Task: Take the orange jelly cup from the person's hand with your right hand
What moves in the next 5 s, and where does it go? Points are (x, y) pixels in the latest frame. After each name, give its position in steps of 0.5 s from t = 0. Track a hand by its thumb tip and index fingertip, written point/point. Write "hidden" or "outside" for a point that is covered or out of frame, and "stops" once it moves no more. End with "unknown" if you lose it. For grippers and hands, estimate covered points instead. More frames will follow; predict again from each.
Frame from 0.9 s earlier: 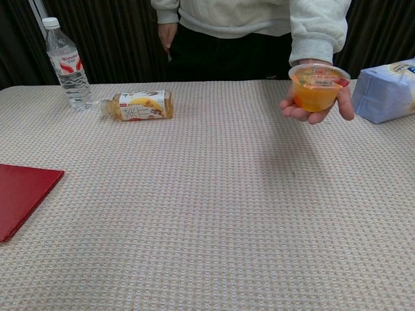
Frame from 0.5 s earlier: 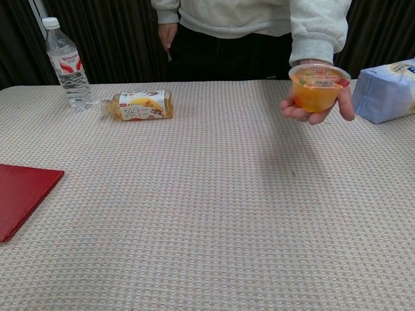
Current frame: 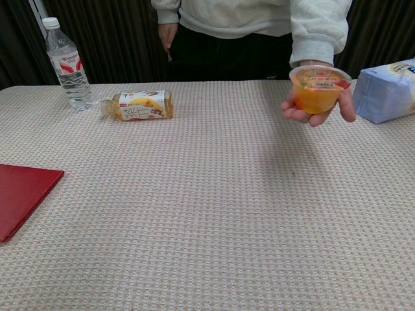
orange jelly cup: (319, 89) (320, 90) (320, 91) (316, 93) (313, 94) (311, 96) (309, 86) (334, 74) (373, 123) (390, 176) (402, 196)
right robot hand: outside outside outside (340, 91)/(319, 43) (323, 103)/(305, 55) (317, 108)/(302, 69) (313, 98)/(302, 63) (338, 89)/(322, 48) (378, 141)/(357, 95) (395, 188)/(376, 141) (414, 183)/(389, 131)
human hand on the right: (351, 121)/(313, 125) (353, 124)/(314, 127) (351, 125)/(314, 128) (346, 126)/(312, 127) (342, 128)/(309, 128) (340, 130)/(308, 132) (342, 130)/(305, 133) (337, 130)/(297, 135) (332, 131)/(291, 136) stops

